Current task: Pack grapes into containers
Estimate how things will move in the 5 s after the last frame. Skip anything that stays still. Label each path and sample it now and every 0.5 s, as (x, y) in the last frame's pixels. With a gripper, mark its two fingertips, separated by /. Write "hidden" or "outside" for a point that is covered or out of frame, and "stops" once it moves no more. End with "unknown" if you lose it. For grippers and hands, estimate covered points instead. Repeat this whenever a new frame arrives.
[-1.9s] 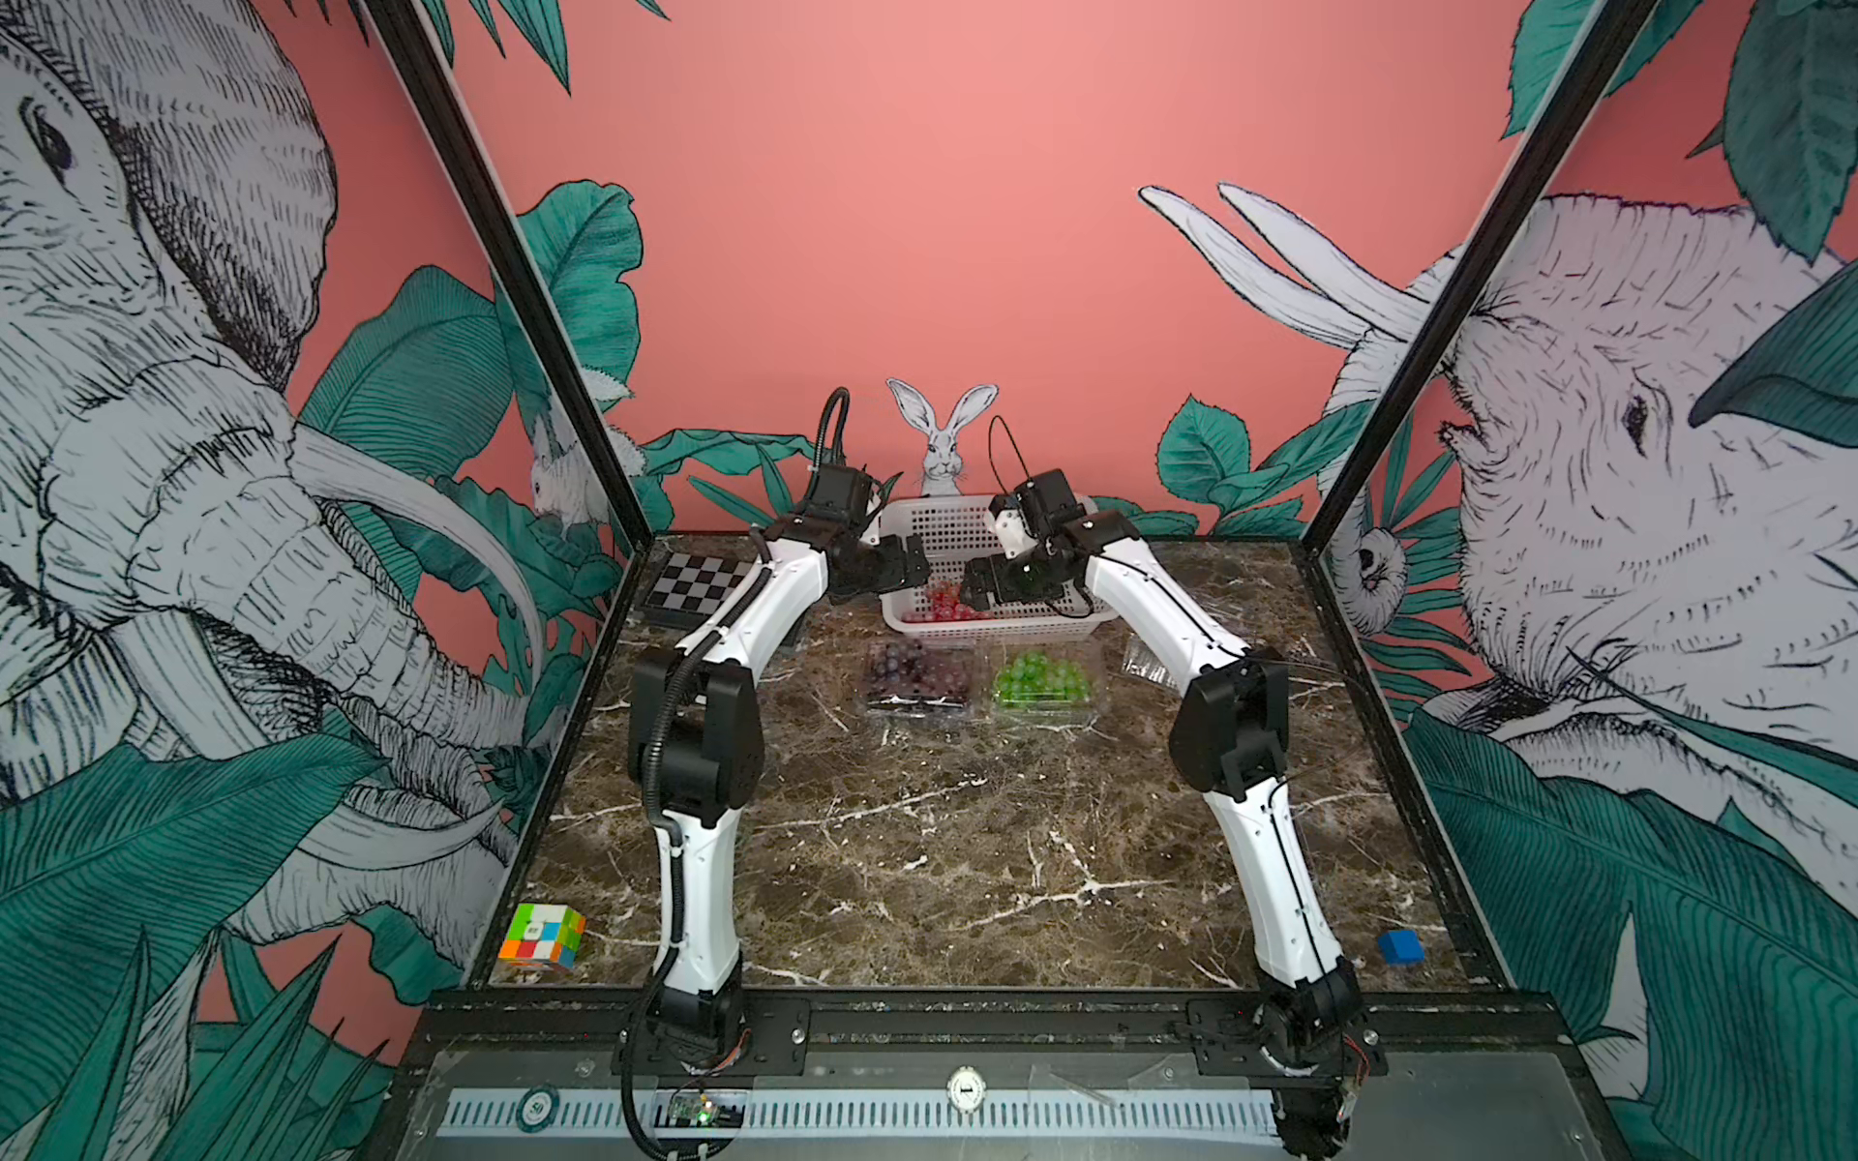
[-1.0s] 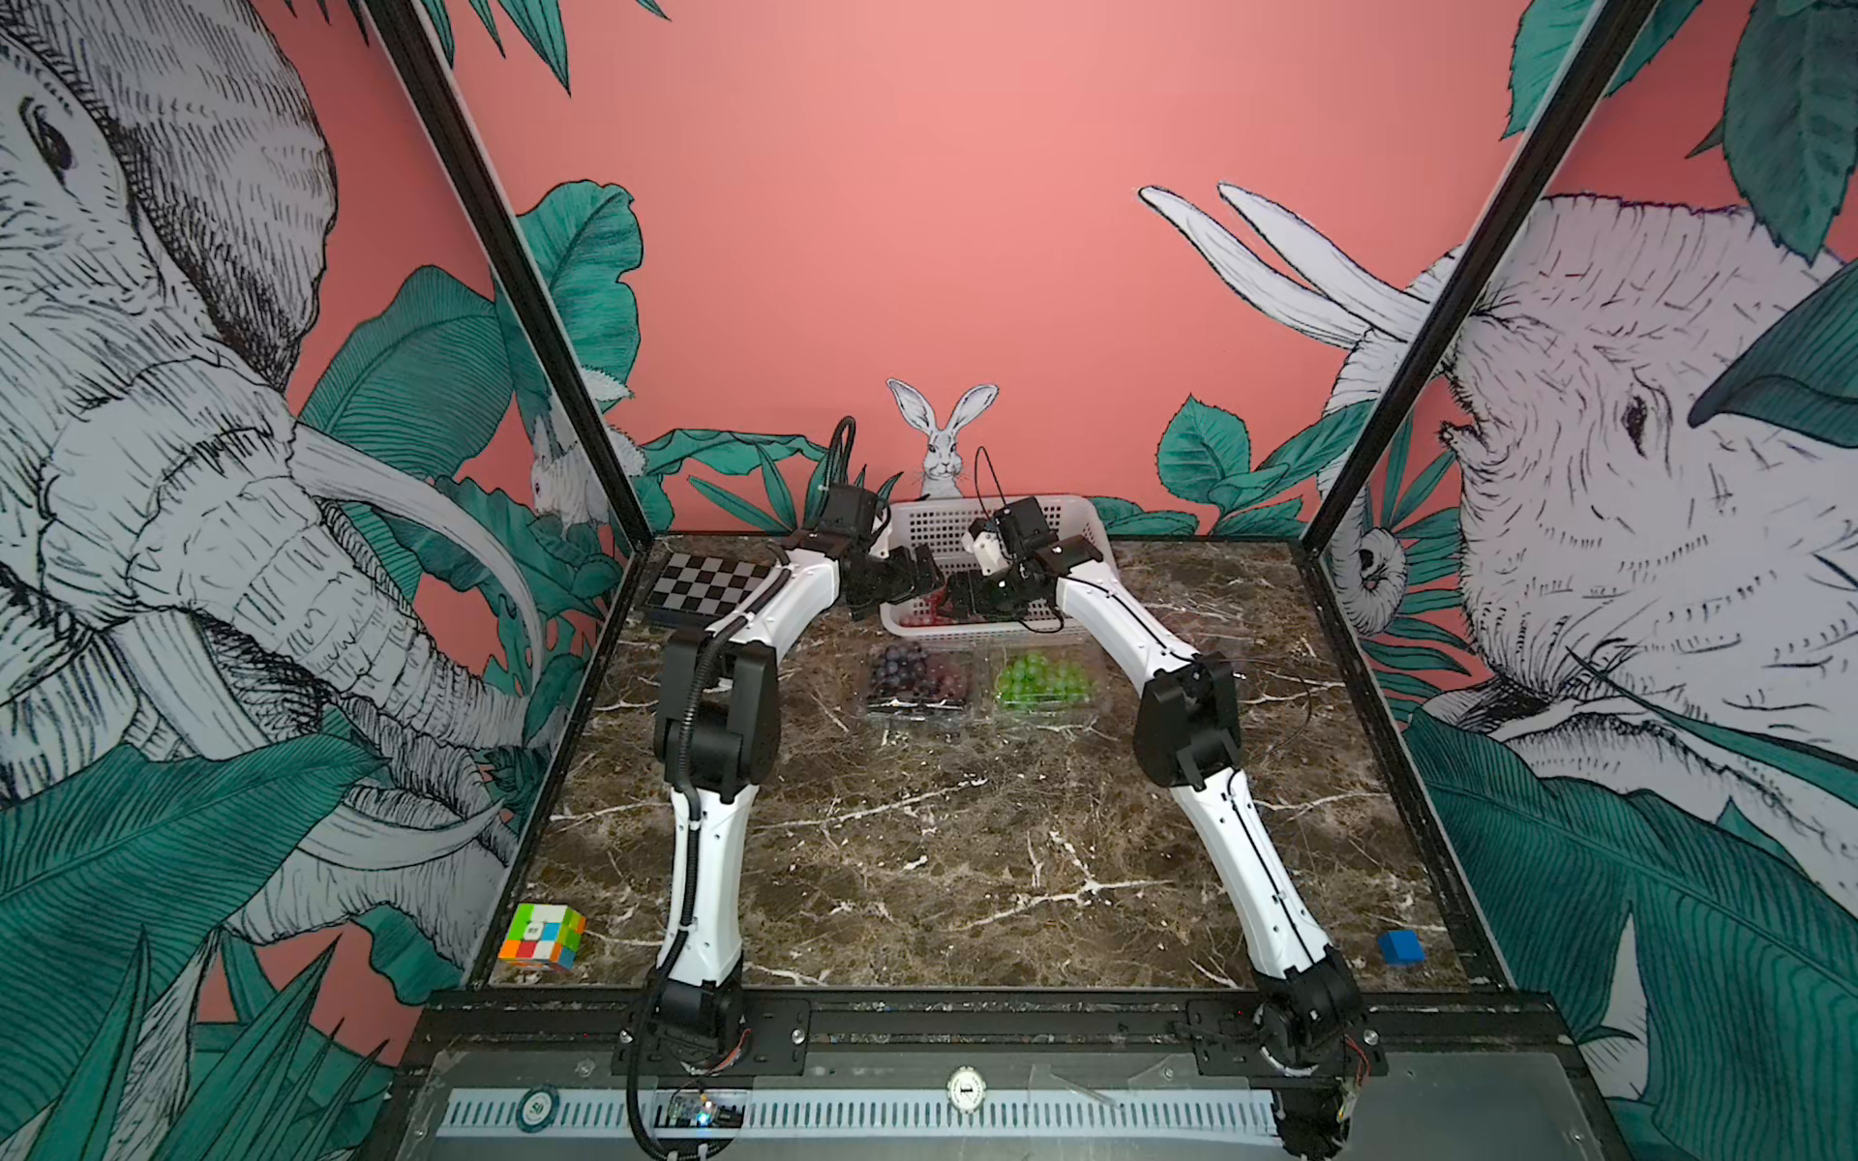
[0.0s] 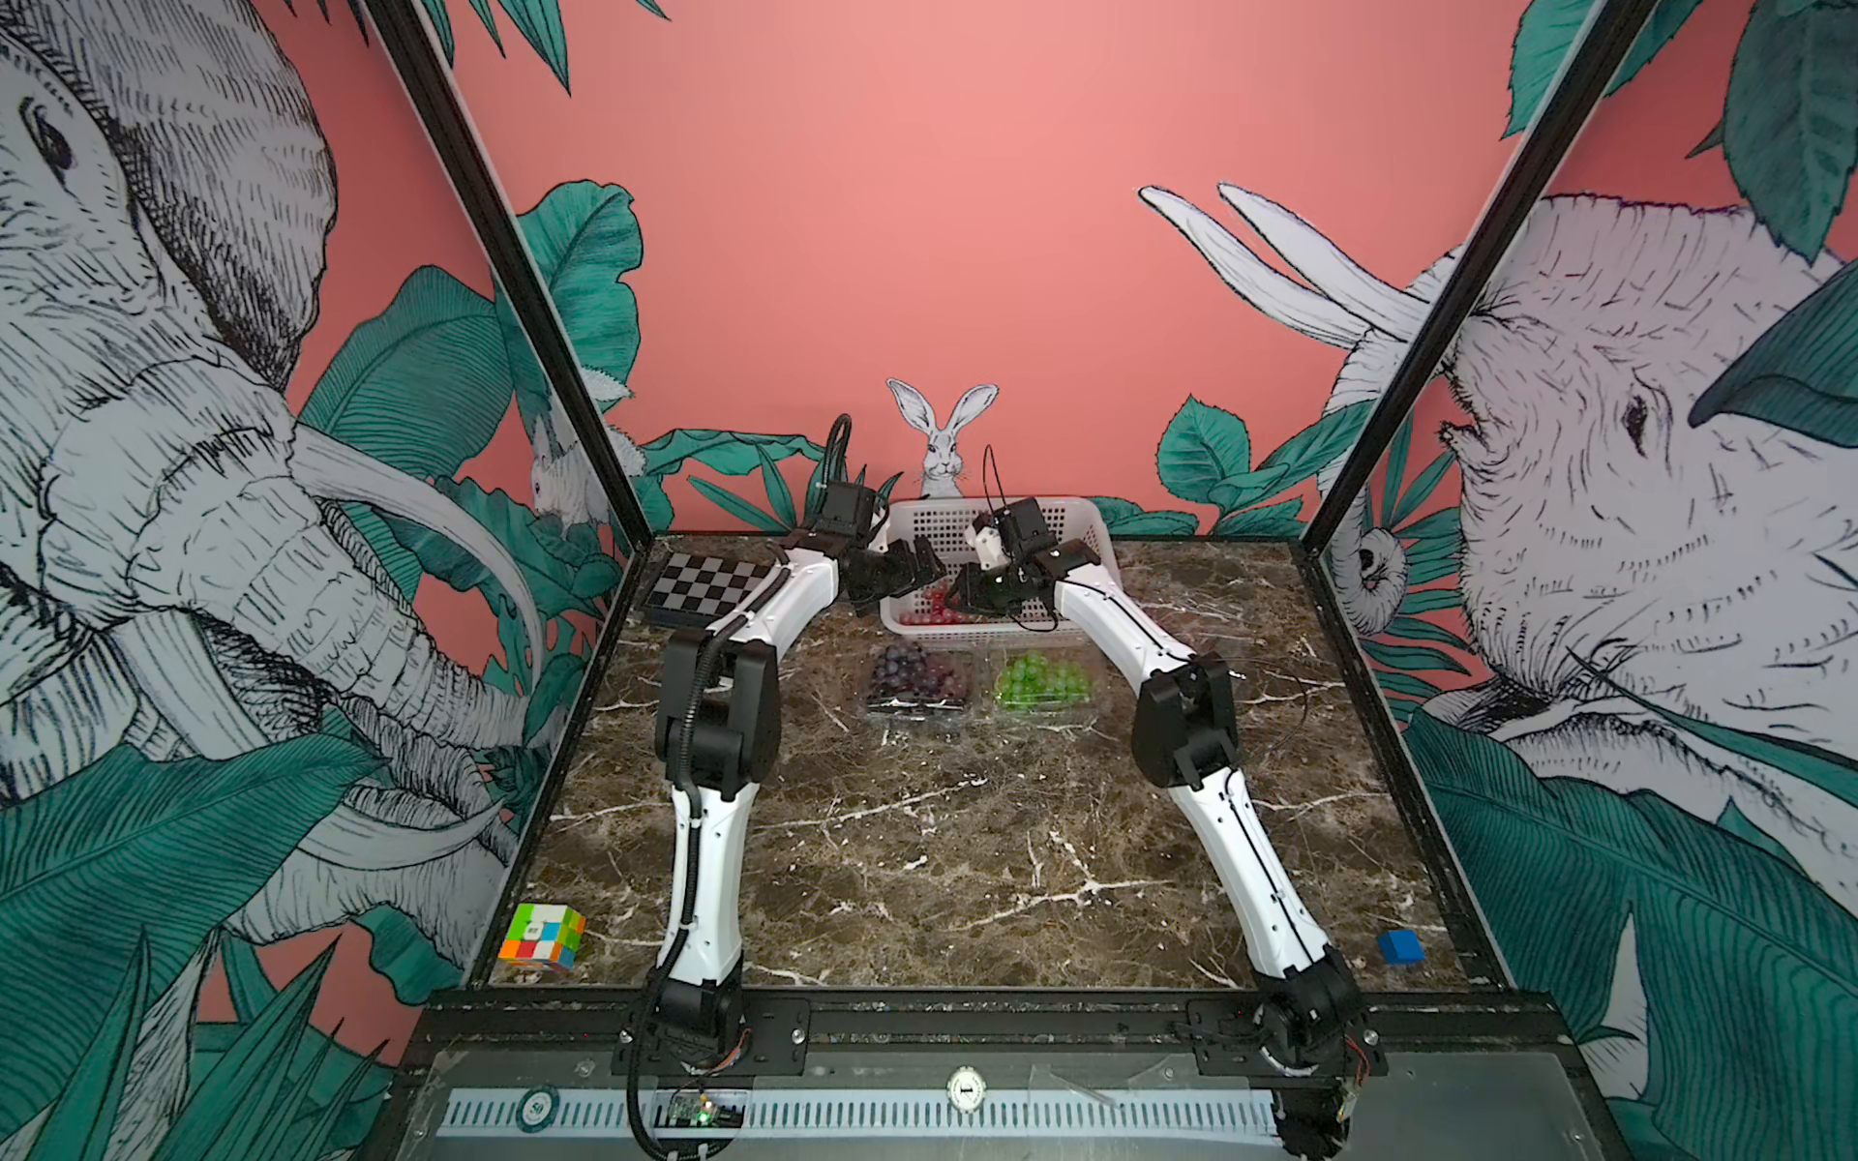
red grape bunch: (943, 601) (947, 602) (950, 603) (952, 604) (953, 603) (973, 587) (1039, 557) (1164, 563) (1169, 632) (1173, 689) (1173, 694)
robot's left gripper: (898, 596)/(947, 572) (899, 595)/(948, 571) (900, 597)/(948, 573) (900, 597)/(948, 573) (900, 598)/(948, 574) (881, 591)/(931, 568) (880, 551)/(933, 529) (973, 575)/(1029, 562) (995, 597)/(1052, 584) (1014, 614)/(1071, 603) (1017, 619)/(1074, 609)
robot's right gripper: (943, 603)/(954, 605) (953, 606)/(963, 608) (965, 599)/(980, 602) (975, 604)/(987, 606) (978, 605)/(978, 605) (987, 558)/(987, 558) (1063, 519)/(1063, 519) (1192, 525)/(1192, 525) (1205, 604)/(1206, 604) (1196, 690)/(1196, 690) (1204, 712)/(1204, 712)

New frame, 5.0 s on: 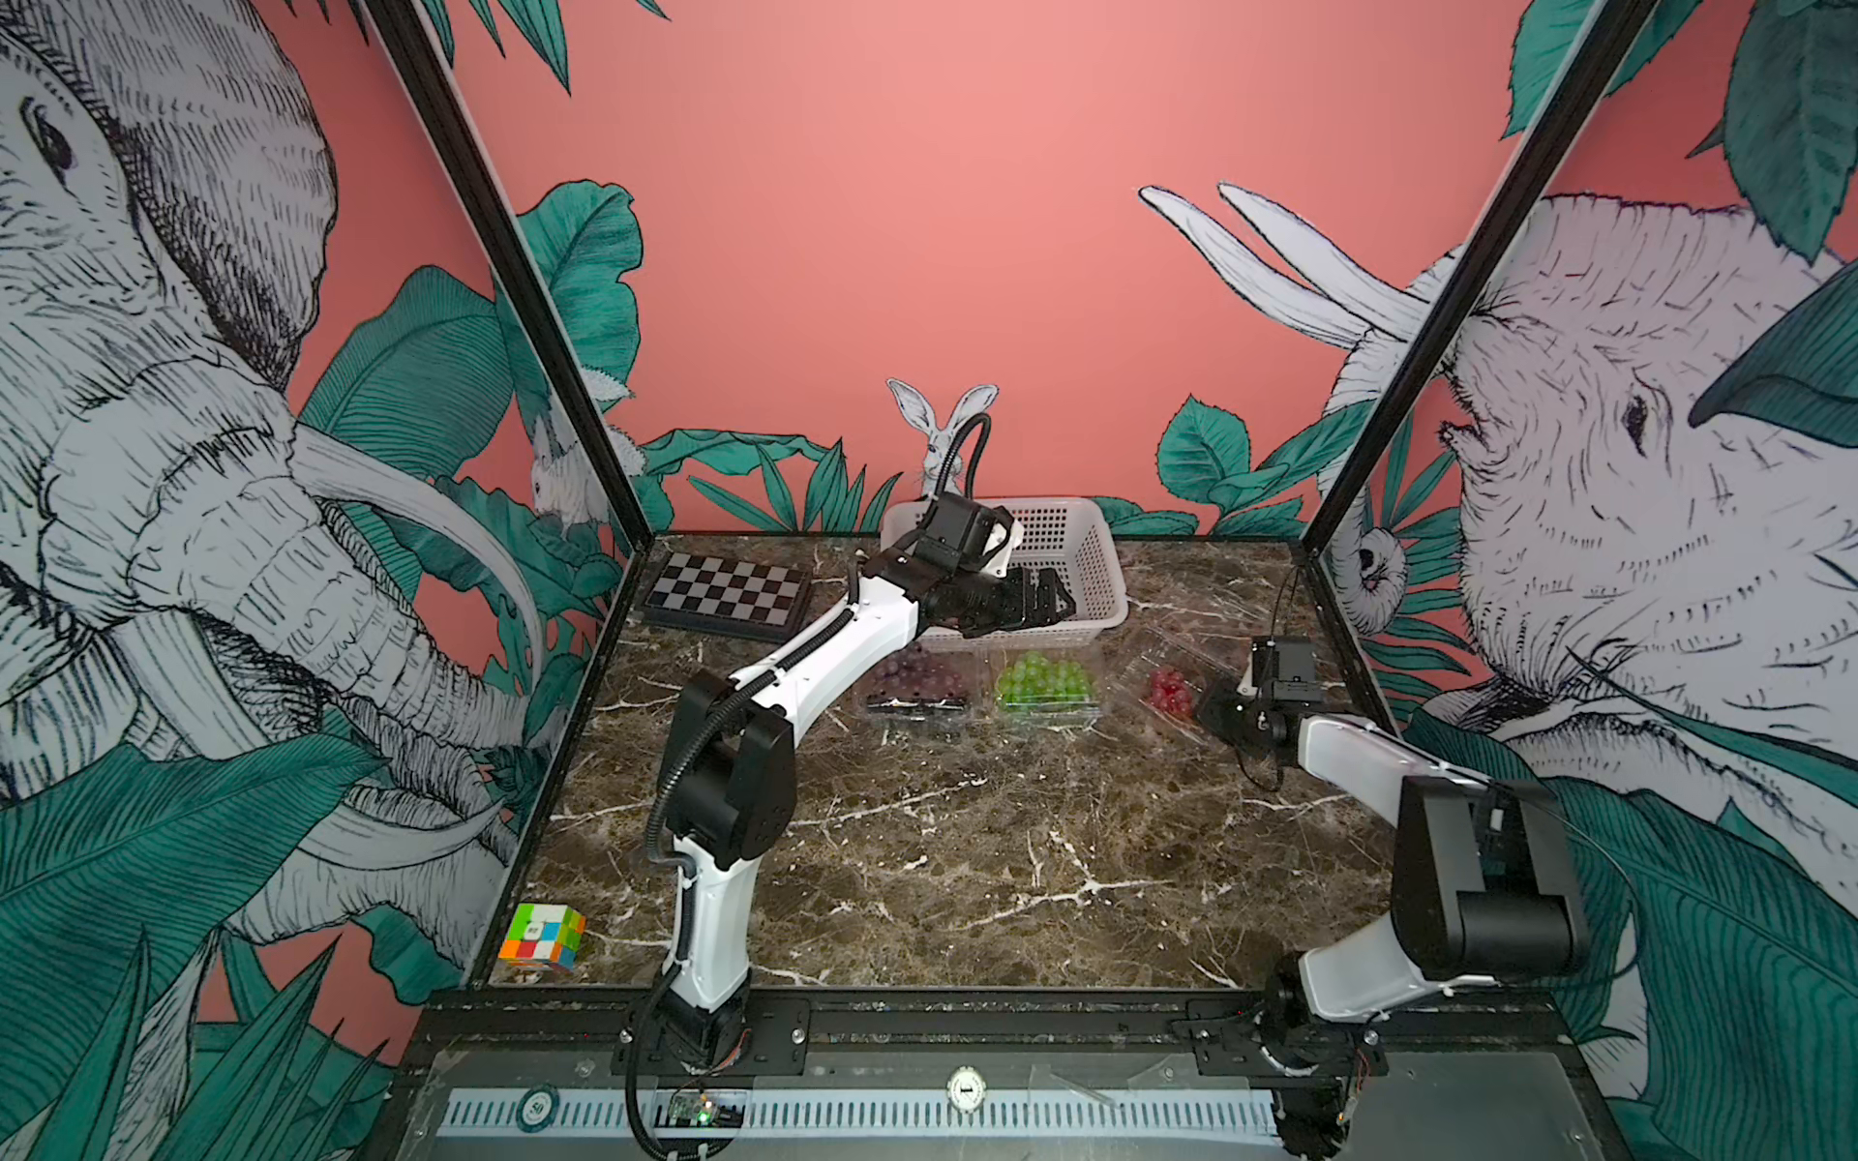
orange-red grape bunch: hidden hidden hidden hidden hidden (960, 604) (958, 604) (955, 604) (952, 604) (982, 591) (1027, 573)
robot's left gripper: (1017, 619)/(1074, 609) (1017, 624)/(1074, 613) (1019, 618)/(1076, 607) (1015, 611)/(1074, 602) (967, 592)/(1025, 581) (880, 584)/(933, 561) stops
robot's right gripper: (1203, 711)/(1203, 711) (1219, 708)/(1220, 709) (1213, 684)/(1239, 701) (1207, 656)/(1255, 684) (1146, 606)/(1206, 628) (978, 564)/(1031, 566) (940, 606)/(976, 605) (947, 612)/(964, 612) (955, 606)/(955, 606) (959, 585)/(959, 585) (984, 543)/(985, 543)

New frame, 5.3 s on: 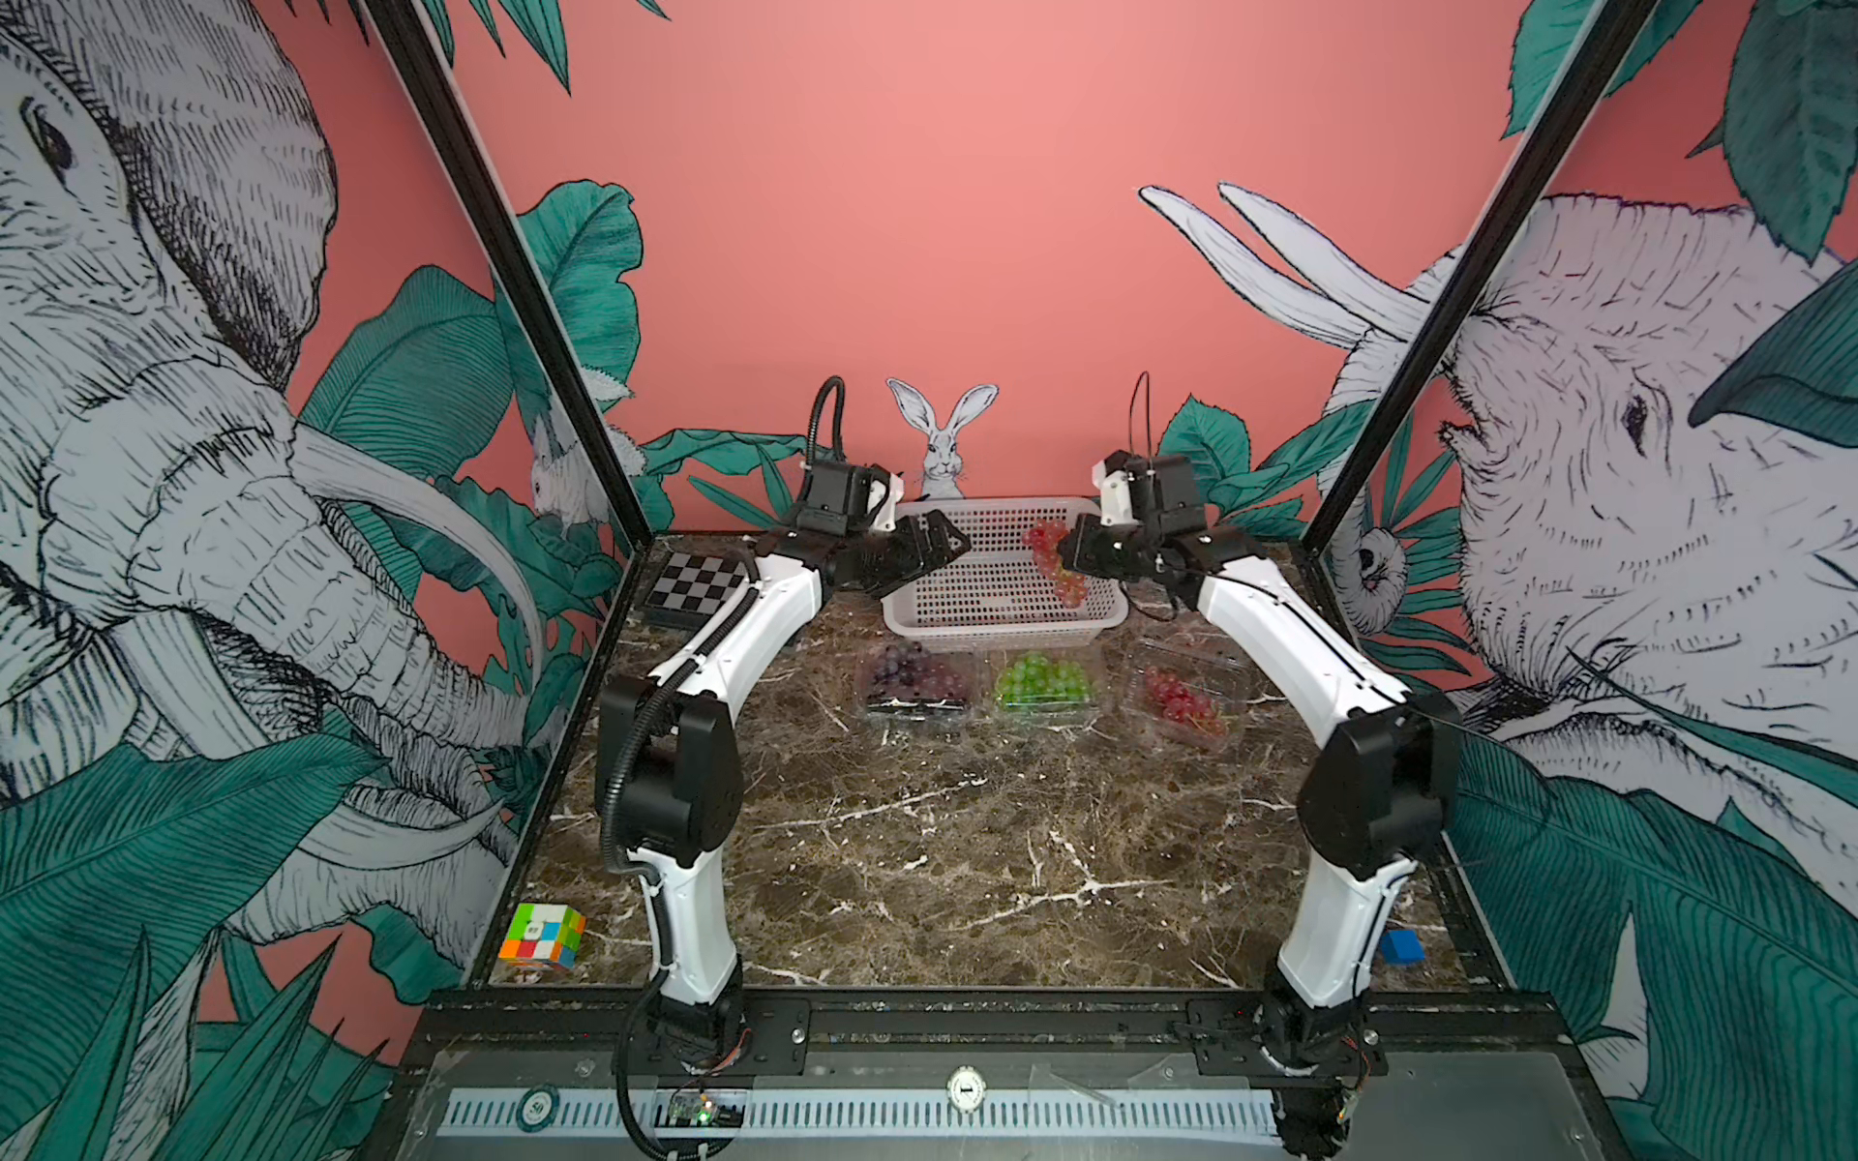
orange-red grape bunch: (1057, 560) (1182, 641) (1167, 676) stops
robot's left gripper: (922, 572)/(971, 546) (1020, 602)/(1073, 585) (1032, 623)/(1086, 607) (1032, 625)/(1086, 608) (1034, 632)/(1087, 615) (1034, 633)/(1088, 616) (1047, 639)/(1102, 624) (1056, 638)/(1109, 620) (1070, 638)/(1123, 621) (1084, 645)/(1138, 629) (1084, 646)/(1138, 629)
robot's right gripper: (1057, 547)/(1057, 547) (1186, 633)/(1187, 633) (1177, 671)/(1178, 671) (1157, 677)/(1157, 677) (1154, 686)/(1156, 687) (1155, 653)/(1183, 663) (1225, 686)/(1256, 704) (1222, 693)/(1235, 700) (1220, 641)/(1268, 672) (1205, 609)/(1239, 645) (1200, 579)/(1221, 610)

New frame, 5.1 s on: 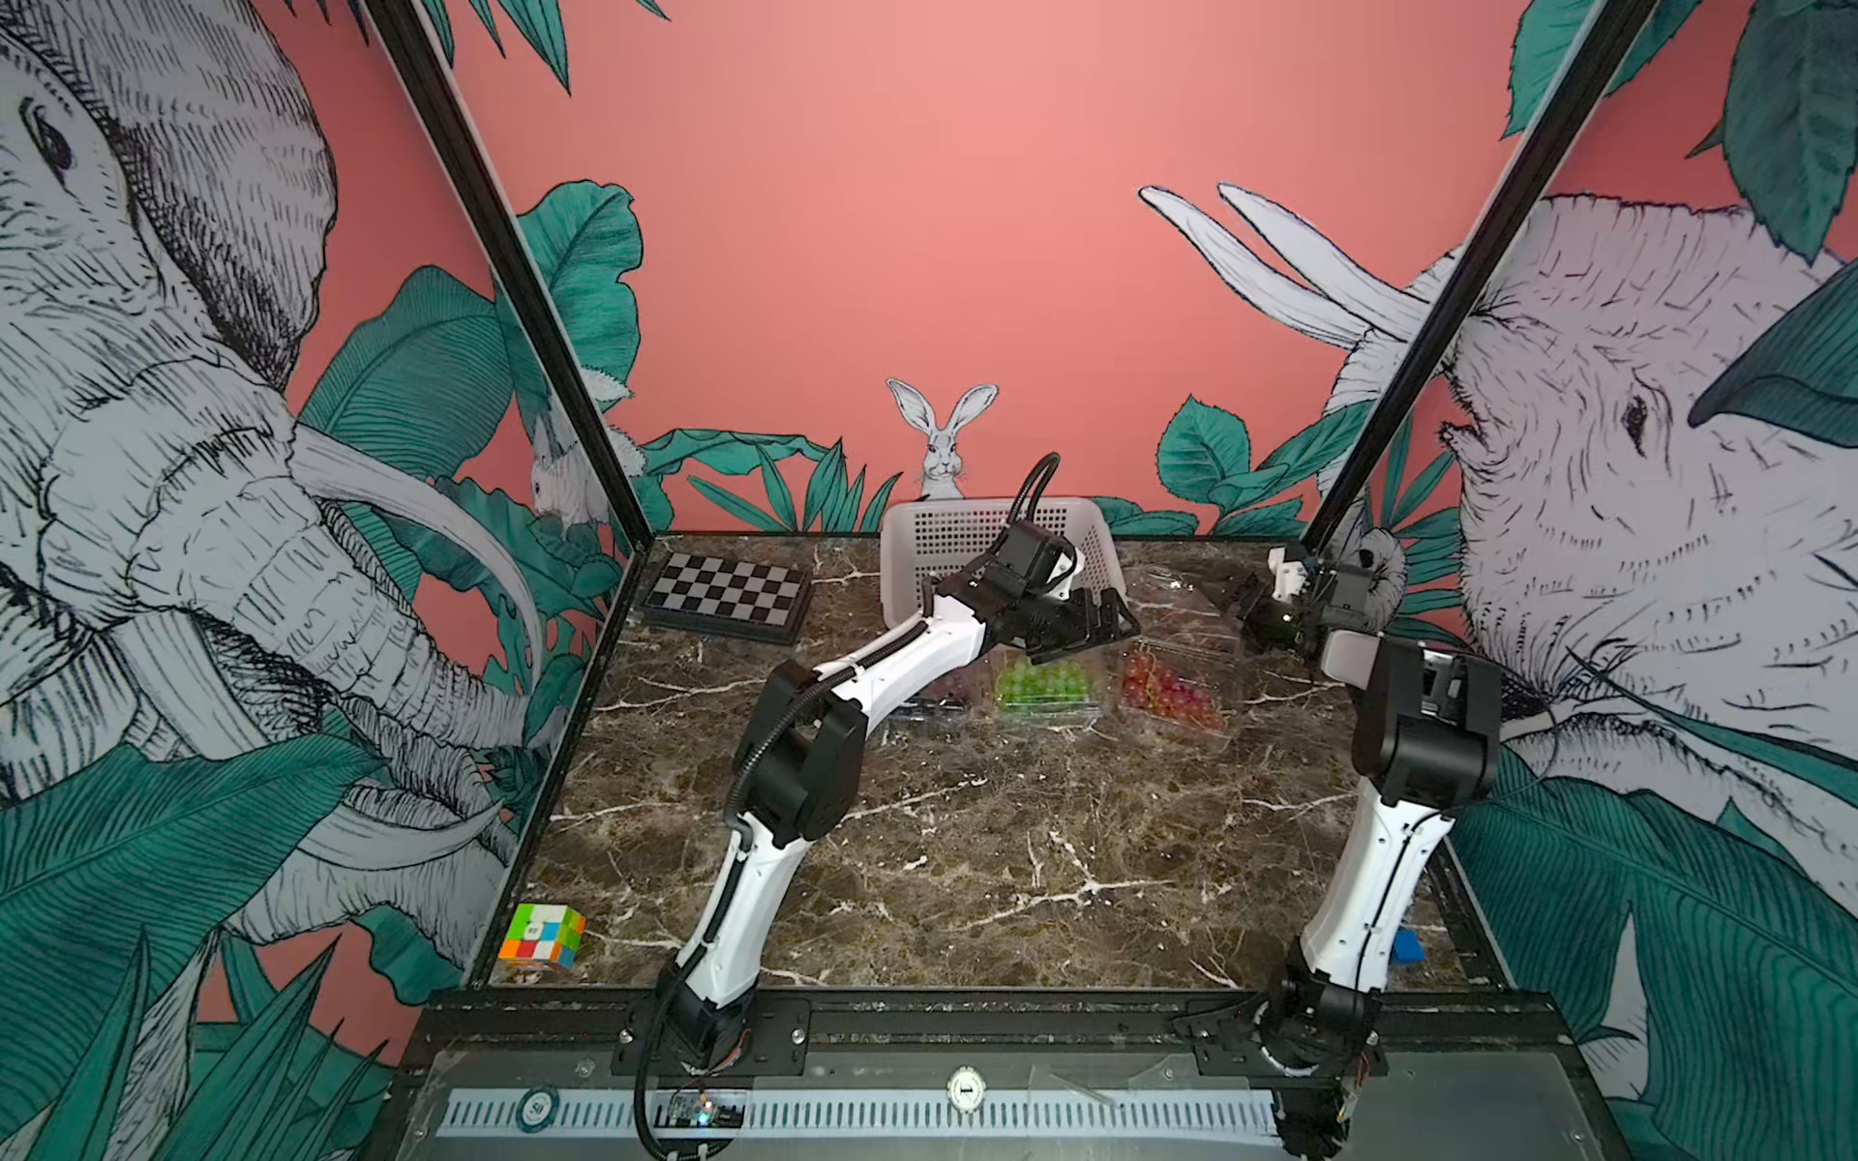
robot's left gripper: (1084, 646)/(1139, 629) (1085, 645)/(1139, 628) (1099, 612)/(1153, 595) (1110, 604)/(1162, 586) (1121, 582)/(1172, 563) (1152, 623)/(1203, 606) (1148, 670)/(1201, 653) (1151, 664)/(1204, 648) (1148, 677)/(1200, 661) stops
robot's right gripper: (1198, 581)/(1219, 612) (1205, 582)/(1227, 611) (1209, 592)/(1232, 619) (1213, 600)/(1238, 624) (1209, 611)/(1234, 633) (1212, 642)/(1238, 667) (1214, 671)/(1240, 697) (1230, 716)/(1267, 756) (1215, 724)/(1240, 765) (1224, 666)/(1240, 696) (1225, 635)/(1237, 661)

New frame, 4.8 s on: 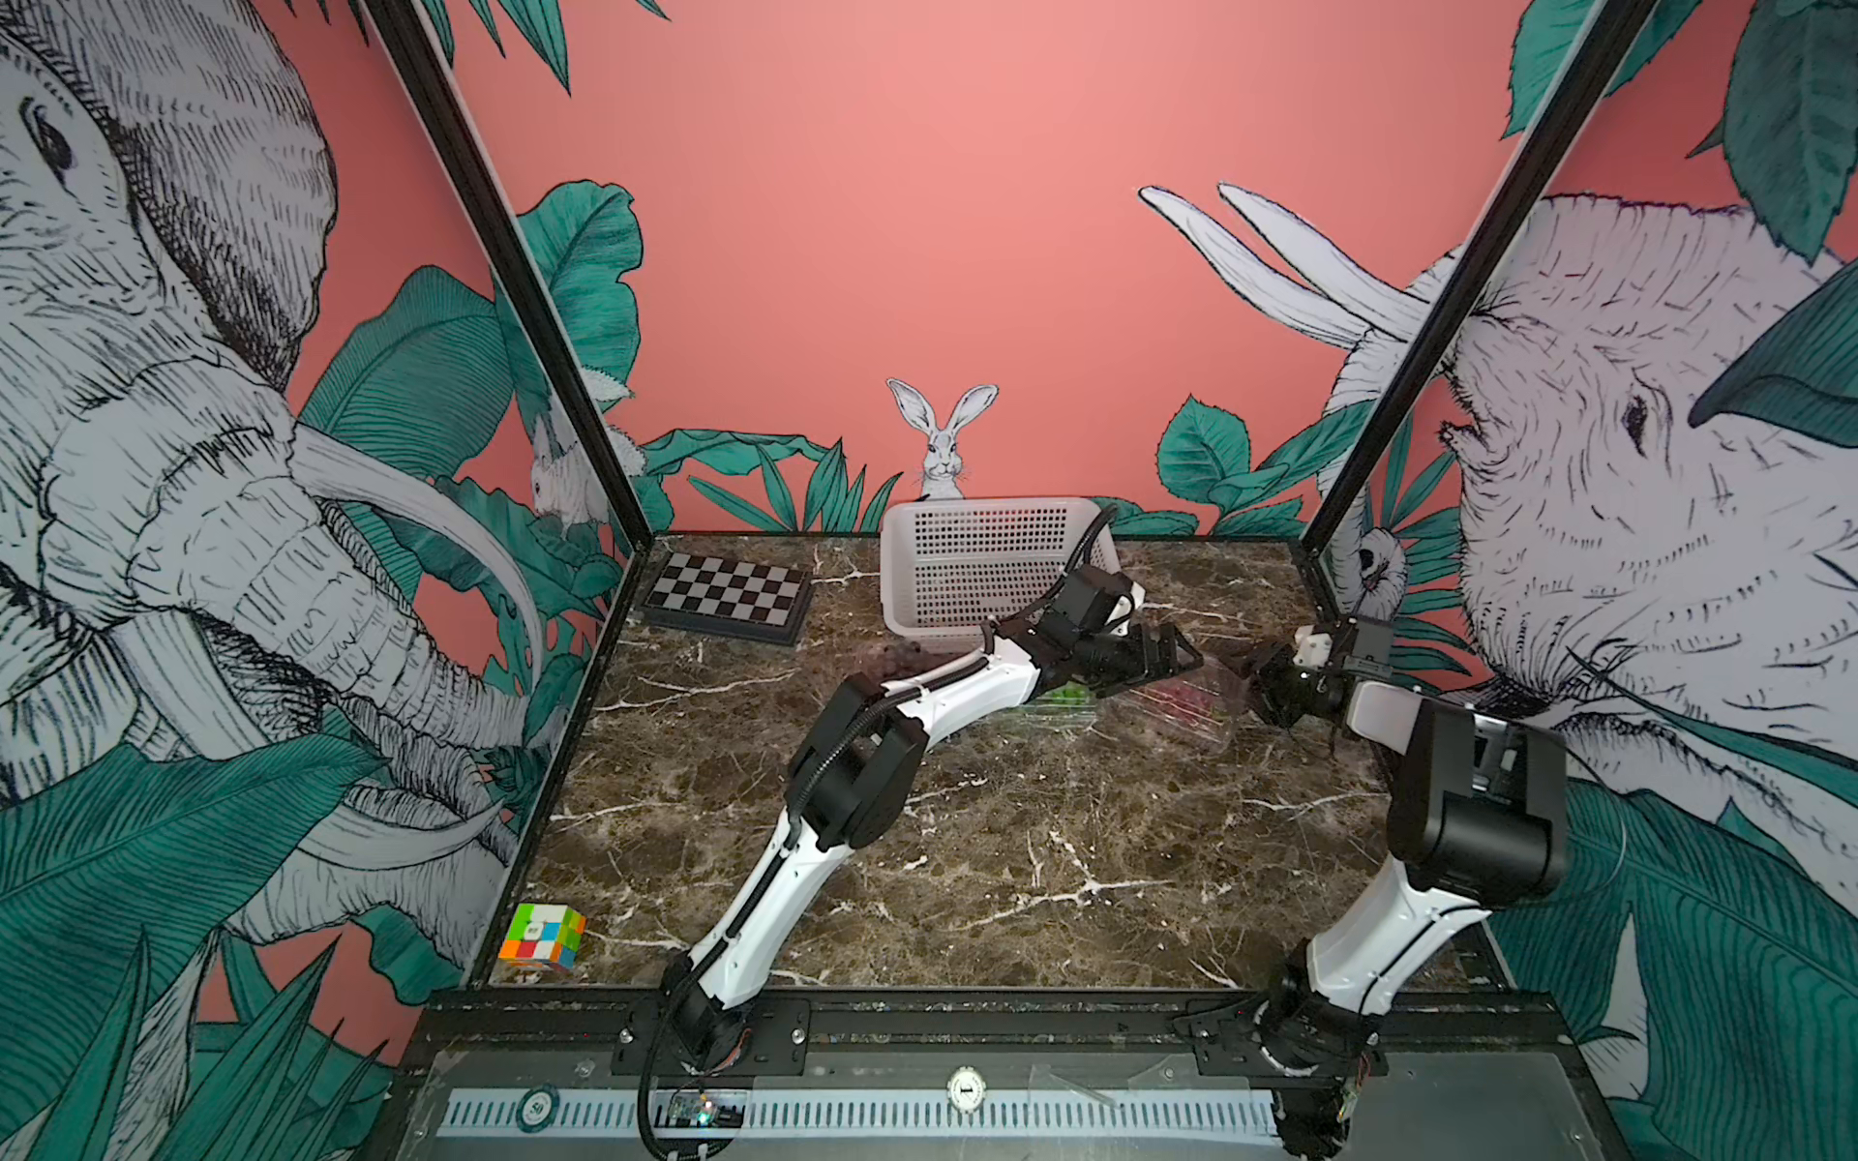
robot's right gripper: (1222, 656)/(1235, 684) (1229, 615)/(1241, 643) (1236, 667)/(1249, 696) (1219, 652)/(1227, 672) (1219, 624)/(1229, 650) (1232, 689)/(1237, 714) (1230, 691)/(1233, 711) (1229, 699)/(1232, 716) stops

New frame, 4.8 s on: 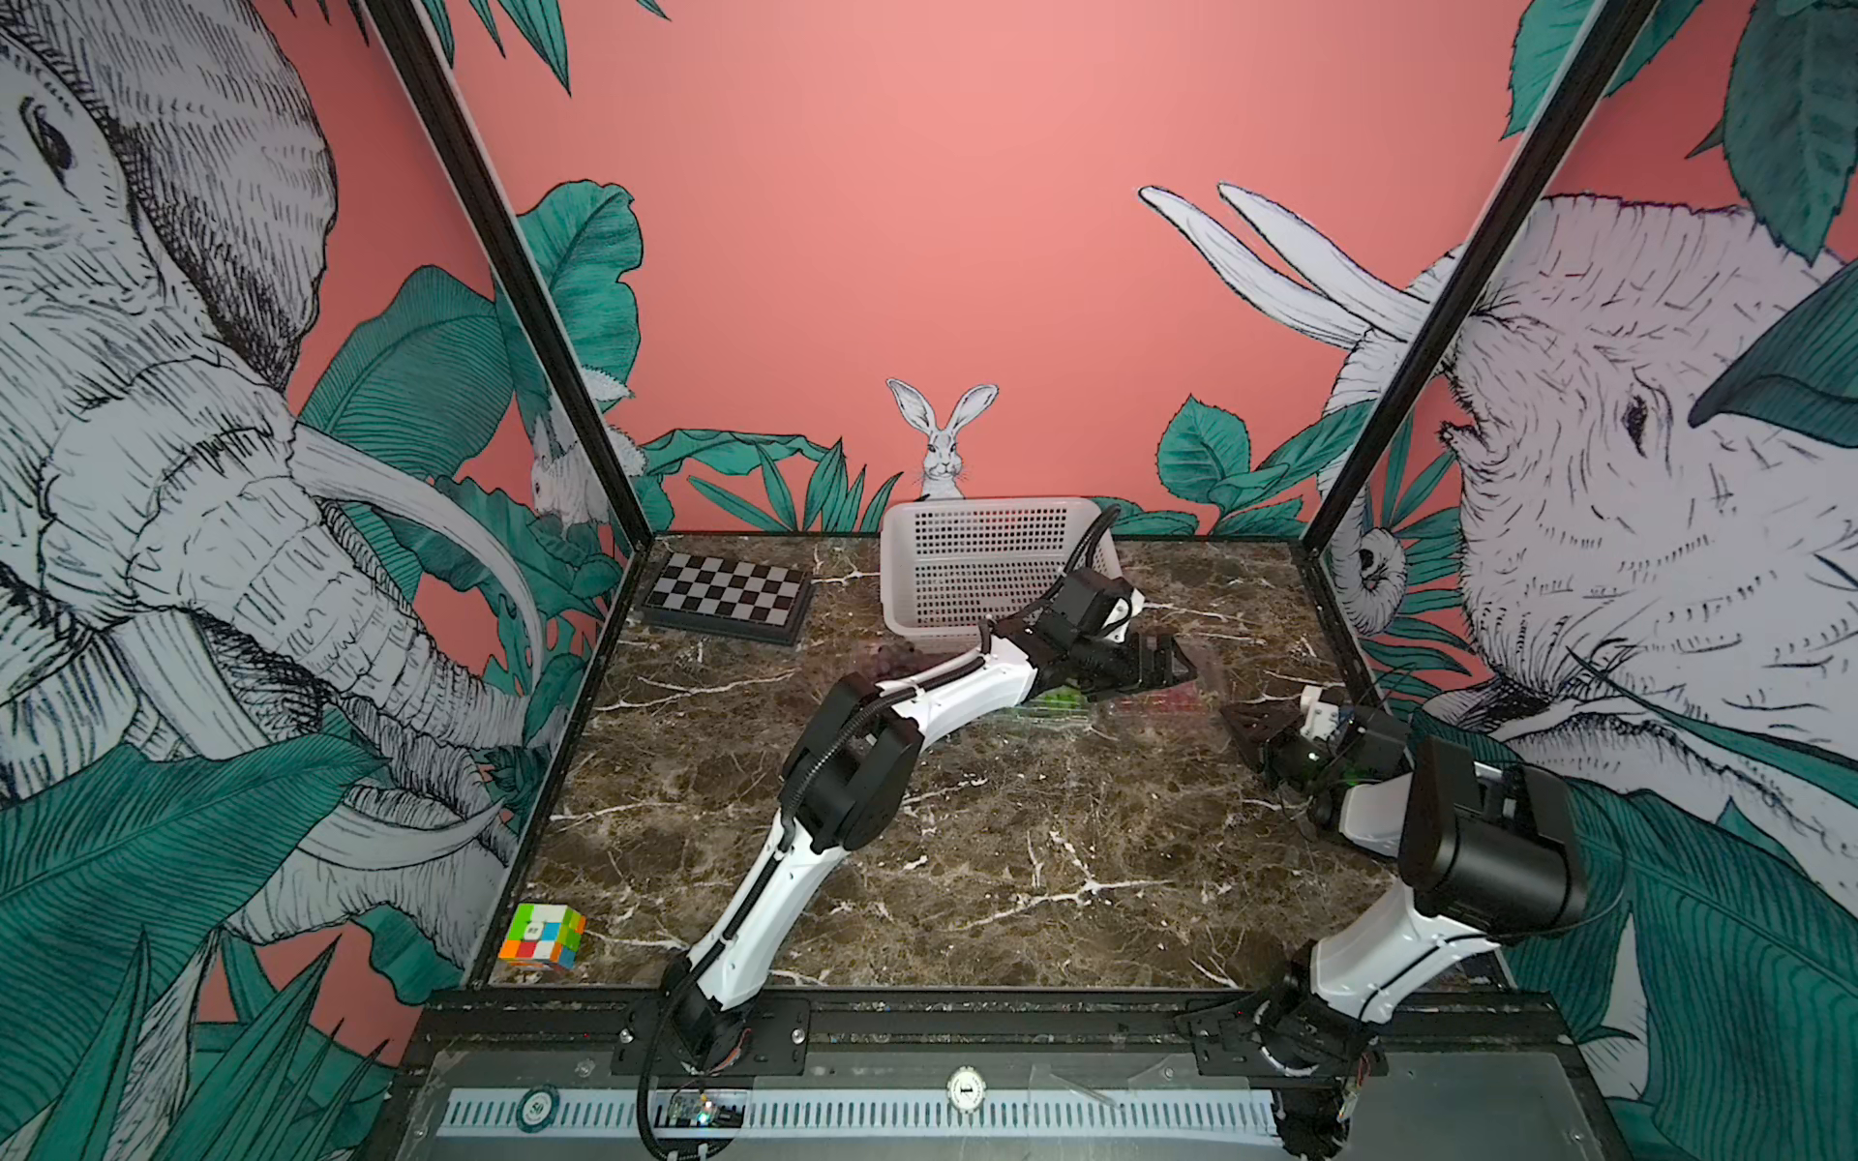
robot's left gripper: (1141, 684)/(1195, 673) (1139, 683)/(1193, 672) (1139, 683)/(1193, 672) (1138, 682)/(1192, 670) (1138, 681)/(1191, 670) (1137, 681)/(1191, 670) (1145, 673)/(1199, 661) (1156, 658)/(1210, 646) (1149, 673)/(1203, 660) (1155, 663)/(1209, 649) (1163, 651)/(1214, 635)
robot's right gripper: (1223, 710)/(1223, 718) (1225, 703)/(1225, 710) (1226, 701)/(1226, 706) (1227, 699)/(1227, 702) (1227, 699)/(1227, 702) (1237, 675)/(1237, 677) (1245, 649)/(1247, 679) (1185, 705)/(1194, 732) (1180, 662)/(1187, 683) (1186, 669)/(1193, 689) (1177, 682)/(1181, 698)

